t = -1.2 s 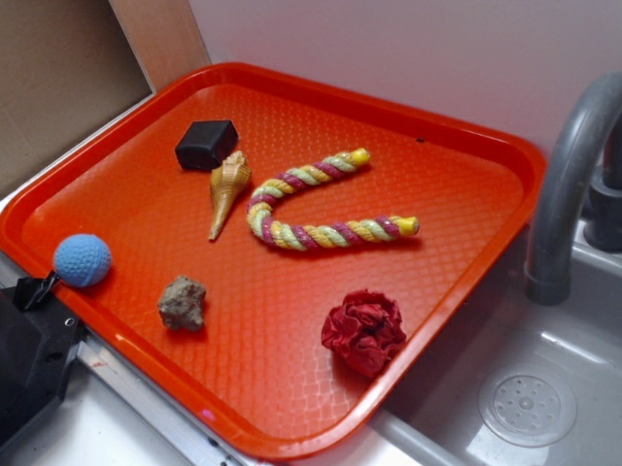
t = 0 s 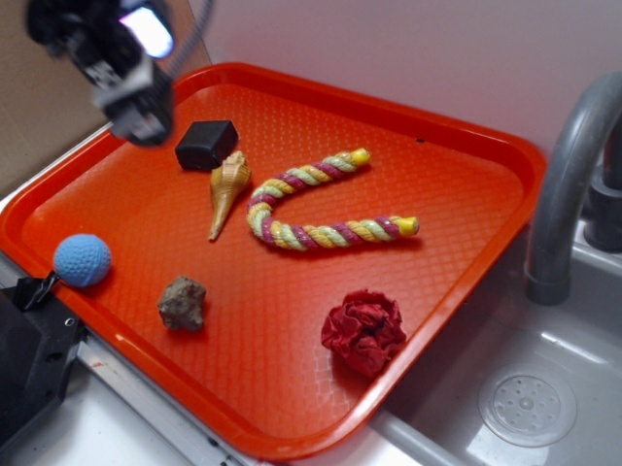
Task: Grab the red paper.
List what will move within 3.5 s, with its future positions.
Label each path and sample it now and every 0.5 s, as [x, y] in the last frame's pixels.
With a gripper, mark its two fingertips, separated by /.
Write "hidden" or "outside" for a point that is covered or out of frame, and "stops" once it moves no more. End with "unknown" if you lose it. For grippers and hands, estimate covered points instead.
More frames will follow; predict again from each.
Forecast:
crumpled red paper: [363, 332] [363, 332] [363, 332] [363, 332] [367, 330] [360, 299] [304, 157] [214, 83]
black robot gripper: [102, 63]/[155, 41] [188, 159]/[258, 144] [254, 243]/[329, 239] [306, 300]/[380, 308] [329, 315]/[387, 324] [332, 291]/[375, 299] [282, 155]/[323, 153] [194, 85]/[231, 68]

